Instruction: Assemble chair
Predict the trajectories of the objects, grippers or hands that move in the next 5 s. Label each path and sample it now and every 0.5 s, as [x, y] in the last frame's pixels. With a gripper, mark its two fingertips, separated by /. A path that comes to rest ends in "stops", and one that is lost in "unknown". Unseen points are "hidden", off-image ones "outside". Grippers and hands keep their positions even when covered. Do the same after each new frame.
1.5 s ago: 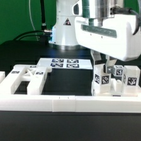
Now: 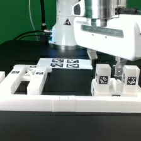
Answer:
white chair leg: [103, 79] [103, 78] [102, 77] [102, 77] [102, 77] [101, 77] [101, 77] [101, 77] [101, 77] [102, 78] [102, 79]
gripper: [97, 66]/[115, 74] [93, 68]/[119, 72] [91, 70]/[119, 71] [88, 72]/[115, 70] [85, 72]/[112, 71] [95, 72]/[107, 71] [95, 72]/[107, 72] [95, 71]/[106, 73] [97, 71]/[104, 74] [100, 71]/[101, 74] [102, 71]/[100, 75]

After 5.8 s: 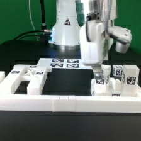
white chair leg: [130, 79] [130, 79] [130, 79] [130, 79] [130, 79] [130, 79] [130, 79] [131, 79] [131, 80] [130, 80] [129, 81]
gripper: [103, 68]/[100, 77] [99, 69]/[105, 77] [96, 69]/[113, 75] [93, 69]/[118, 73] [91, 70]/[118, 73] [91, 70]/[118, 73] [97, 71]/[110, 72] [98, 71]/[109, 72] [99, 70]/[107, 73] [101, 70]/[106, 73] [101, 70]/[101, 73]

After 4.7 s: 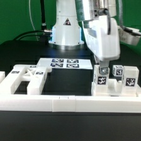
gripper: [101, 70]/[104, 73] [101, 70]/[100, 73] [102, 69]/[99, 75] [106, 57]/[106, 61] [106, 58]/[106, 63] [104, 58]/[108, 63] [100, 58]/[114, 62] [94, 60]/[118, 63] [90, 62]/[117, 62] [89, 63]/[115, 65] [87, 66]/[113, 68]

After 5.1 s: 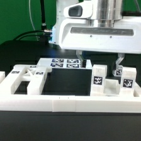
white chair leg: [99, 79] [99, 79] [99, 79] [98, 78] [97, 78] [96, 78] [97, 63] [93, 57] [88, 54] [81, 57] [72, 62]
white chair leg: [128, 82] [128, 82] [128, 81] [127, 81] [126, 80] [125, 80] [127, 66] [122, 59] [117, 56] [109, 57] [99, 61]
white chair seat: [112, 91] [112, 91] [112, 91] [111, 91] [109, 90] [109, 90] [109, 76] [104, 67] [100, 59] [93, 58] [85, 61]
gripper: [86, 67]/[112, 69] [83, 75]/[109, 77] [80, 81]/[105, 84] [77, 85]/[102, 88] [81, 86]/[97, 88] [89, 87]/[90, 87] [90, 76]/[91, 76] [85, 62]/[86, 62] [80, 52]/[81, 52] [77, 53]/[79, 53] [66, 56]/[67, 56]

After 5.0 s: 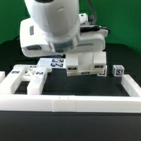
white chair leg: [72, 62] [70, 69] [67, 74] [65, 76] stops
white chair leg: [99, 61] [96, 68] [88, 77] [84, 81] stops
white chair seat: [85, 61] [81, 63] [81, 64] stops
gripper: [66, 56]/[67, 56] [64, 59]/[65, 58] [64, 61]/[65, 61] [53, 63]/[72, 62] [47, 61]/[69, 57] [44, 62]/[67, 58] [37, 64]/[61, 60] [27, 64]/[52, 62] [19, 66]/[45, 67] [22, 72]/[47, 73] [24, 76]/[49, 76]

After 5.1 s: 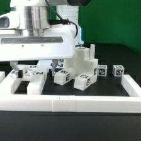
white chair backrest: [26, 79] [26, 79] [26, 79] [26, 79] [27, 79] [24, 55] [26, 49] [35, 44] [65, 34] [72, 32] [80, 32]
gripper: [23, 77]/[48, 76] [22, 81]/[48, 80] [24, 87]/[49, 87] [29, 87]/[43, 87] [31, 86]/[42, 86] [30, 63]/[41, 62] [31, 57]/[42, 57] [31, 51]/[41, 51] [60, 38]/[70, 38] [71, 38]/[81, 38] [86, 39]/[95, 40]

